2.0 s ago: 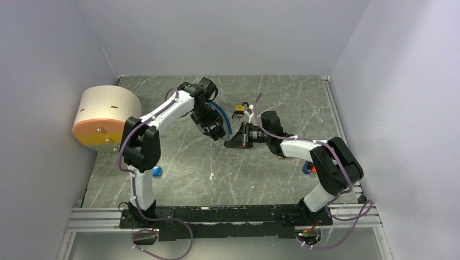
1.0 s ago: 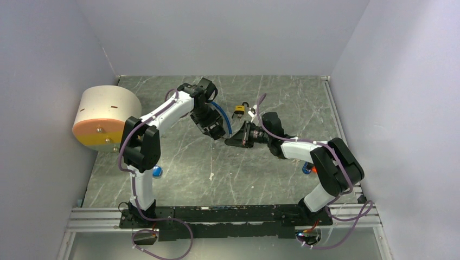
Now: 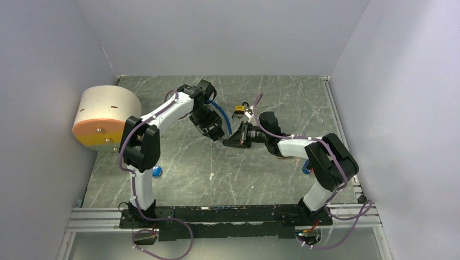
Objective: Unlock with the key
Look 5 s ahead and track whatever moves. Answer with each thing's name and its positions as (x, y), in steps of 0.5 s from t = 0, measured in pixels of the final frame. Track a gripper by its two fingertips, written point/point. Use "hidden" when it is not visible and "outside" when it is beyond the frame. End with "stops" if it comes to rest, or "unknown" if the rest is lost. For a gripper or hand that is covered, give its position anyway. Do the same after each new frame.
black padlock: (216, 132) (215, 131) (215, 131) (218, 131) (219, 131) (219, 131) (220, 131) (218, 131) (212, 130) (206, 133) (204, 136)
small silver key: (223, 141) (221, 139) (221, 139) (224, 139) (227, 139) (234, 141) (240, 143) (243, 145) (243, 146) (240, 145) (234, 147)
robot's left gripper: (212, 137)/(221, 130) (212, 136)/(220, 129) (212, 135)/(219, 128) (216, 137)/(223, 128) (225, 132)/(225, 132) (206, 135)/(218, 128) (210, 131)/(227, 135) (208, 130)/(222, 137) (206, 131)/(217, 134) (197, 137)/(208, 138) (197, 141)/(208, 141)
robot's right gripper: (224, 143)/(225, 143) (223, 141)/(223, 142) (221, 142)/(222, 142) (225, 143)/(225, 143) (226, 140)/(226, 141) (235, 144)/(236, 144) (243, 147)/(244, 147) (244, 149)/(245, 149) (245, 150)/(245, 150) (242, 149)/(242, 149) (235, 151)/(235, 152)

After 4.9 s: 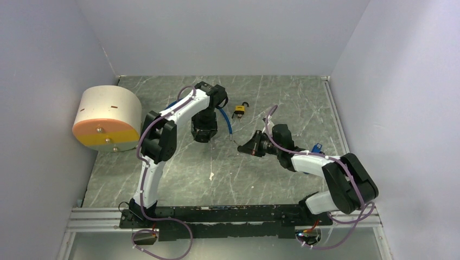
black padlock: (204, 135) (206, 137) (206, 139) (206, 139) (213, 143) (235, 155) (244, 156) (244, 160) (244, 163) (238, 160) (239, 160)
small silver key: (237, 145) (223, 152) (222, 153) (223, 153) (242, 141) (250, 143) (251, 149) (249, 149) (249, 150) (260, 148) (266, 150)
robot's left gripper: (196, 139)/(208, 140) (199, 141)/(210, 141) (199, 143)/(211, 143) (200, 144)/(212, 143) (208, 146)/(220, 146) (230, 155)/(239, 161) (242, 154)/(248, 161) (242, 150)/(253, 163) (237, 150)/(251, 160) (235, 146)/(254, 150) (233, 166)/(244, 166)
robot's right gripper: (239, 149)/(239, 150) (225, 156)/(225, 156) (224, 157)/(224, 157) (225, 156)/(225, 156) (244, 144)/(244, 144) (252, 146)/(252, 146) (250, 151)/(251, 151) (247, 152)/(247, 152) (249, 152)/(250, 152) (263, 149)/(264, 149) (267, 153)/(268, 154)

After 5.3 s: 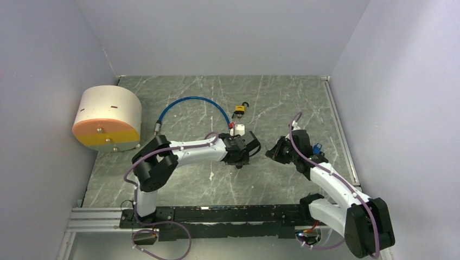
black padlock: (239, 160) (236, 156) (236, 147) (236, 136) (232, 141) (227, 148) (221, 147) (223, 138) (226, 128) (227, 125) (227, 124)
small silver key: (267, 150) (267, 149) (262, 146) (255, 142) (253, 144) (251, 146) (244, 143) (240, 143) (241, 138) (241, 133) (240, 132)
robot's left gripper: (233, 161)/(243, 161) (235, 158)/(240, 158) (237, 137)/(239, 139) (238, 134)/(236, 136) (238, 134)/(239, 131) (223, 155)/(227, 151) (217, 159)/(220, 155) (225, 138)/(227, 133) (228, 129)/(229, 124) stops
robot's right gripper: (268, 154)/(268, 154) (268, 155)/(268, 155) (263, 142)/(263, 142) (256, 145)/(256, 145) (259, 140)/(259, 140) (253, 158)/(254, 158) (248, 150)/(248, 150) (244, 151)/(244, 151) (244, 143)/(244, 143) (242, 137)/(242, 137) (242, 136)/(242, 136)

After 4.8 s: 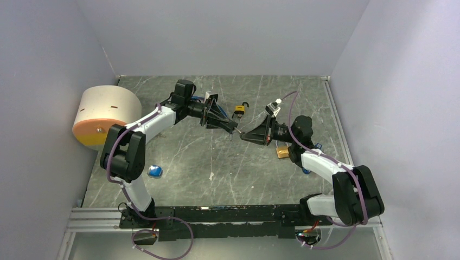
black padlock: (227, 124) (227, 122) (228, 119) (227, 115) (226, 110) (226, 106) (226, 102) (225, 100) (224, 103) stops
small silver key: (240, 132) (239, 132) (239, 129) (237, 125) (235, 121) (233, 117) (232, 113) (232, 111) (231, 112) stops
robot's left gripper: (228, 127)/(229, 122) (228, 125)/(230, 120) (228, 122)/(229, 118) (228, 117)/(228, 113) (228, 114)/(228, 110) (229, 107)/(230, 103) (229, 102)/(230, 98) (229, 102)/(230, 98) (229, 104)/(230, 100) (228, 107)/(229, 103) (224, 105)/(225, 100)
robot's right gripper: (242, 136)/(242, 136) (241, 136)/(241, 136) (240, 133)/(240, 133) (239, 130)/(239, 130) (236, 128)/(236, 128) (233, 121)/(233, 121) (234, 116)/(234, 116) (234, 116)/(234, 116) (230, 114)/(230, 114) stops

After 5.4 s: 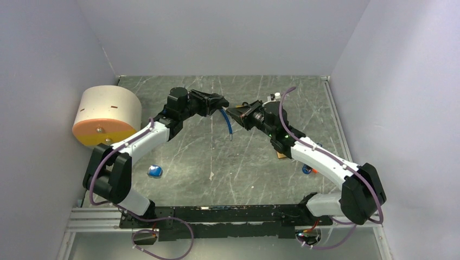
black padlock: (221, 102) (221, 103) (222, 105) (221, 106) (220, 107) (224, 100) (229, 93) (227, 91) (225, 91) (225, 92) (228, 95)
small silver key: (226, 109) (226, 109) (227, 110) (226, 110) (226, 110) (231, 106) (236, 103) (234, 100) (231, 98) (232, 98) (237, 102)
robot's left gripper: (223, 101)/(223, 97) (221, 100)/(221, 96) (223, 103)/(223, 98) (223, 107)/(223, 102) (221, 106)/(221, 101) (227, 100)/(226, 95) (232, 90)/(230, 86) (227, 87)/(226, 83) (225, 90)/(223, 86) (224, 89)/(223, 85) (231, 94)/(230, 90)
robot's right gripper: (228, 110)/(228, 111) (228, 108)/(228, 108) (231, 110)/(231, 110) (232, 113)/(232, 114) (228, 111)/(229, 111) (235, 109)/(235, 110) (239, 103)/(239, 104) (235, 97)/(235, 97) (233, 97)/(233, 98) (232, 97)/(233, 98) (239, 100)/(239, 101)

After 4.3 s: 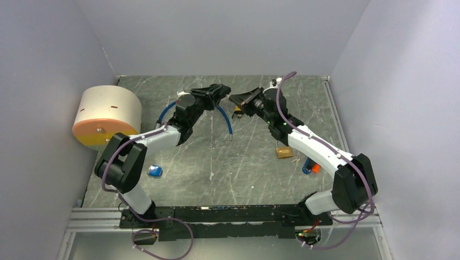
black padlock: (224, 91) (227, 94) (226, 99) (217, 112) (206, 152) (207, 152) (213, 150) (217, 149) stops
small silver key: (230, 97) (235, 101) (243, 107) (257, 116) (257, 121) (257, 123) (257, 123) (253, 123) (247, 120) (244, 113) (243, 112)
robot's left gripper: (224, 89)/(223, 85) (230, 93)/(229, 89) (230, 92)/(230, 88) (216, 110)/(219, 107) (205, 152)/(210, 151) (203, 153)/(210, 151) (201, 150)/(214, 147) (205, 145)/(218, 141) (226, 118)/(237, 113) (239, 108)/(240, 105) (240, 109)/(241, 107)
robot's right gripper: (232, 97)/(232, 97) (239, 98)/(240, 100) (244, 107)/(244, 107) (259, 116)/(260, 116) (258, 121)/(259, 122) (259, 123)/(259, 123) (259, 123)/(260, 124) (258, 124)/(258, 124) (247, 116)/(247, 116) (245, 112)/(245, 112) (245, 111)/(245, 111)

